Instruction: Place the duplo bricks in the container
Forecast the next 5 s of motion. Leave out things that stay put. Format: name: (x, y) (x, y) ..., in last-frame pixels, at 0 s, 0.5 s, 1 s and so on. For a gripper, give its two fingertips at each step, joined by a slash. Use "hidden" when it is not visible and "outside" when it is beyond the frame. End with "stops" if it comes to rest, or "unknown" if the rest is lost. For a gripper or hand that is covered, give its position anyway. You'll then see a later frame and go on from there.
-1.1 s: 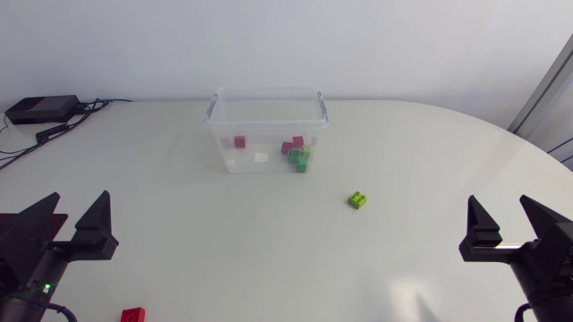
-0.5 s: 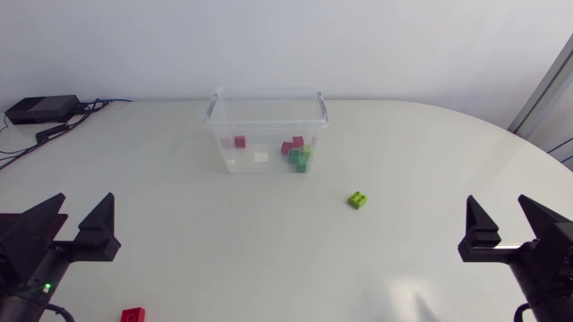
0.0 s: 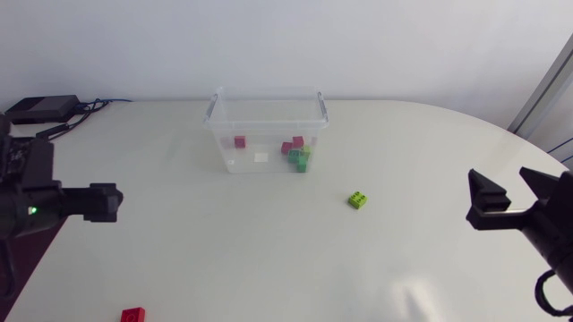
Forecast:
red duplo brick: (133, 318) (133, 318) (134, 309) (143, 264) (151, 219) (164, 176) (195, 138) (226, 101) (239, 115) (249, 143) (252, 143)
lime green duplo brick: (357, 199) (357, 199) (357, 199) (357, 199) (357, 199) (357, 199) (357, 199) (357, 199) (354, 199) (350, 198) (332, 174)
robot's left gripper: (76, 201)/(127, 202) (110, 265)/(153, 269) (110, 318)/outside outside (129, 267)/(144, 268) (164, 159)/(177, 161) (201, 110)/(214, 111) (227, 93)/(238, 93) (229, 101)/(246, 102) (190, 71)/(224, 69) (113, 95)/(160, 97)
robot's right gripper: (462, 176)/(515, 175) (447, 168)/(496, 168) (444, 163)/(492, 163) (441, 165)/(489, 165) (421, 167)/(463, 167) (364, 189)/(398, 182) (345, 207)/(370, 192) (341, 213)/(364, 199) (353, 213)/(367, 204) (350, 208)/(357, 202) (330, 128)/(340, 120)

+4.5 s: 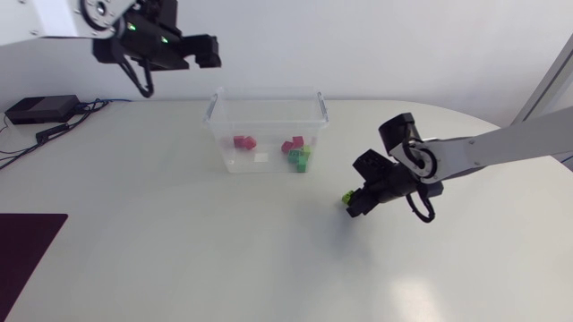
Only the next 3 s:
lime green duplo brick: (350, 198) (332, 174) (314, 150) (296, 126) (284, 131) (272, 136) (261, 141)
robot's left gripper: (190, 71)/(224, 69) (113, 95)/(160, 97) (78, 171)/(127, 177) (53, 176)/(106, 181) (28, 179)/(86, 181) (18, 178)/(78, 178) (28, 183)/(85, 183)
robot's right gripper: (350, 208)/(357, 202) (330, 128)/(340, 120) (303, 119)/(312, 113) (293, 119)/(311, 108) (330, 82)/(368, 60) (410, 96)/(468, 73) (465, 149)/(531, 135)

